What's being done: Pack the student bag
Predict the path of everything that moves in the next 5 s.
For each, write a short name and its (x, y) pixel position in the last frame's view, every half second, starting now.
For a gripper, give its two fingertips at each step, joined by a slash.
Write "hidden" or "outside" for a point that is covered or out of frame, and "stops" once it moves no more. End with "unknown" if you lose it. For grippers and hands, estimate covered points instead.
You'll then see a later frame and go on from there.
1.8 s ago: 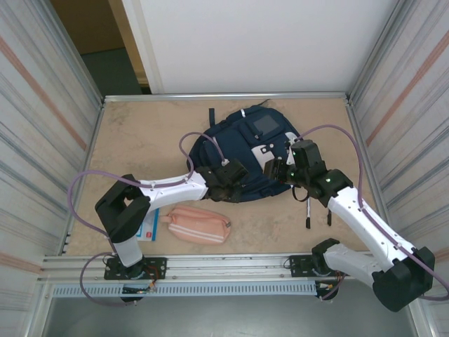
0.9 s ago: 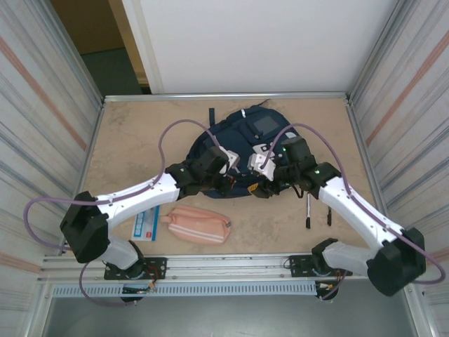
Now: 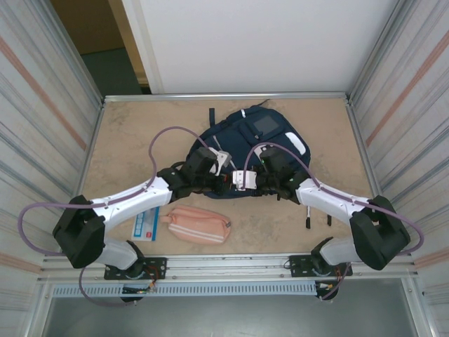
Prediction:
navy blue backpack: (248, 152) (250, 152) (253, 156) (255, 159) (257, 161) (258, 162) (258, 163) (256, 162) (242, 159) (229, 157) (230, 157)
robot's left gripper: (217, 173)/(217, 173) (191, 165)/(191, 165) (205, 171)/(205, 171) (214, 174)/(214, 174) (198, 169)/(198, 169) (202, 171)/(202, 171) (206, 173)/(206, 173) (210, 173)/(210, 173) (215, 175)/(215, 175) stops
robot's right gripper: (240, 182)/(240, 176) (243, 177)/(243, 176) (237, 187)/(238, 174) (236, 192)/(238, 181) (242, 182)/(242, 182) (244, 186)/(247, 177) (277, 163)/(292, 178) (274, 174)/(279, 179) (258, 150)/(267, 155) (255, 160)/(269, 156) (237, 185)/(240, 169)

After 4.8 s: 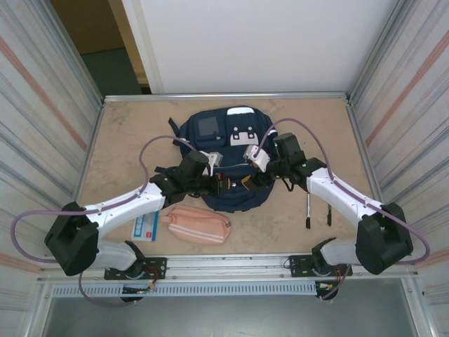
navy blue backpack: (229, 157) (230, 157) (231, 157) (232, 157) (237, 157) (237, 157) (238, 159) stops
robot's left gripper: (216, 175)/(216, 175) (217, 176)/(217, 176) (194, 172)/(194, 172) (198, 177)/(198, 177) (212, 175)/(212, 175) (190, 167)/(190, 167) (198, 168)/(198, 168) (204, 170)/(204, 170) (202, 170)/(202, 170) (200, 171)/(200, 171) (178, 159)/(178, 159)
robot's right gripper: (243, 180)/(249, 164) (237, 188)/(238, 176) (244, 177)/(244, 176) (234, 190)/(235, 178) (235, 188)/(236, 178) (242, 180)/(242, 179) (232, 196)/(235, 183) (221, 184)/(222, 178) (226, 188)/(230, 176) (232, 180)/(233, 177) (230, 188)/(233, 178)

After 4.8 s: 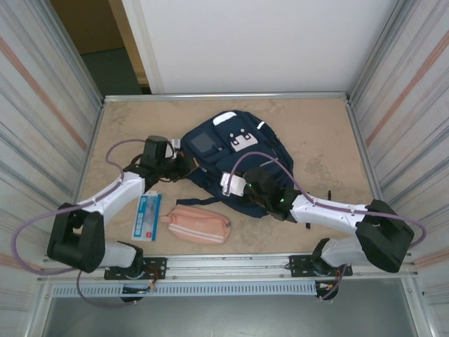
navy blue backpack: (239, 161) (239, 162) (240, 162) (239, 162) (234, 157) (231, 155) (229, 155) (228, 156) (227, 155) stops
robot's left gripper: (182, 162)/(182, 162) (179, 154)/(179, 154) (179, 168)/(188, 163) (191, 177)/(201, 171) (191, 162)/(200, 156) (176, 154)/(187, 148) (191, 177)/(203, 176) (197, 175)/(210, 178) (206, 167)/(216, 178) (204, 152)/(211, 166) (195, 146)/(209, 166)
robot's right gripper: (232, 180)/(233, 177) (232, 194)/(244, 169) (274, 169)/(299, 169) (280, 169)/(296, 178) (254, 171)/(267, 179) (244, 184)/(262, 188) (268, 172)/(280, 178) (258, 164)/(267, 169) (260, 164)/(260, 164) (255, 152)/(255, 152) (249, 144)/(249, 144)

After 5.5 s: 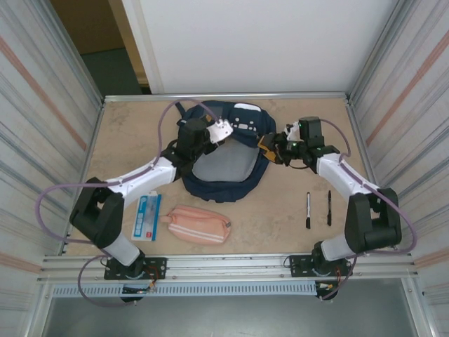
pink striped pencil pouch: (199, 225) (199, 225) (199, 224) (197, 222) (200, 210) (212, 165) (204, 159) (205, 165) (221, 164) (246, 159) (277, 152)
robot's left gripper: (192, 118)/(203, 128) (194, 119)/(207, 131) (192, 129)/(208, 141) (177, 151)/(200, 162) (142, 172)/(168, 168) (152, 173)/(175, 168) (177, 161)/(183, 159) (194, 163)/(194, 163) (215, 169)/(215, 169) (197, 165)/(213, 176) (195, 150)/(209, 169)
robot's right gripper: (259, 143)/(263, 151) (232, 207)/(245, 202) (206, 217)/(218, 206) (209, 219)/(211, 217) (219, 208)/(219, 207) (234, 168)/(234, 168) (216, 171)/(217, 171) (229, 170)/(235, 164) (227, 179)/(227, 179) (249, 153)/(250, 153) (283, 154)/(283, 154)

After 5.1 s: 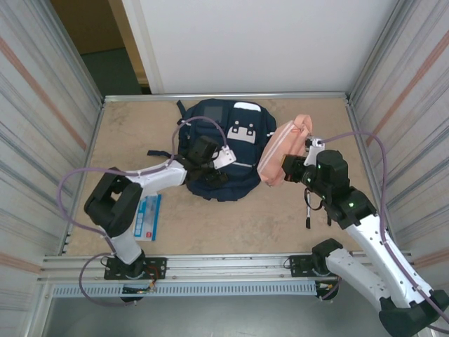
pink striped pencil pouch: (283, 151) (286, 160) (273, 172) (249, 160) (226, 138) hidden (215, 146) hidden hidden hidden hidden
robot's left gripper: (197, 148)/(210, 167) (213, 153)/(213, 154) (213, 125)/(213, 125) (215, 117)/(216, 117) (217, 116)/(217, 116) (210, 114)/(210, 114) (207, 109)/(207, 109) (217, 112)/(217, 113) (217, 112)/(218, 112) (217, 111)/(217, 111) (213, 111)/(214, 112)
robot's right gripper: (285, 156)/(286, 156) (288, 164)/(289, 164) (274, 172)/(275, 173) (251, 158)/(252, 159) (232, 128)/(232, 129) (220, 127)/(220, 128) (217, 141)/(218, 143) (209, 131)/(211, 136) (218, 126)/(218, 127) (222, 123)/(223, 131) (225, 132)/(228, 144)

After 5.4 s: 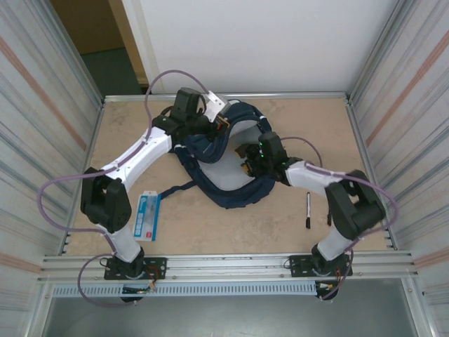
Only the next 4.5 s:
blue and white stationery pack: (147, 216) (147, 216) (147, 216) (147, 216) (154, 215) (162, 213) (165, 210) (169, 206) (186, 188) (217, 150)
robot's left gripper: (213, 120)/(214, 120) (226, 149)/(233, 154) (168, 171)/(184, 169) (129, 221)/(139, 211) (147, 219)/(151, 213) (150, 217)/(150, 217) (137, 220)/(137, 220) (143, 214)/(143, 214) (138, 188)/(145, 180) (180, 169)/(192, 169)
robot's right gripper: (237, 152)/(243, 163) (302, 147)/(311, 158) (274, 154)/(287, 159) (205, 187)/(216, 184) (176, 184)/(187, 185) (168, 196)/(179, 199) (164, 197)/(176, 199) (163, 207)/(164, 207) (170, 192)/(171, 192) (229, 147)/(230, 148)

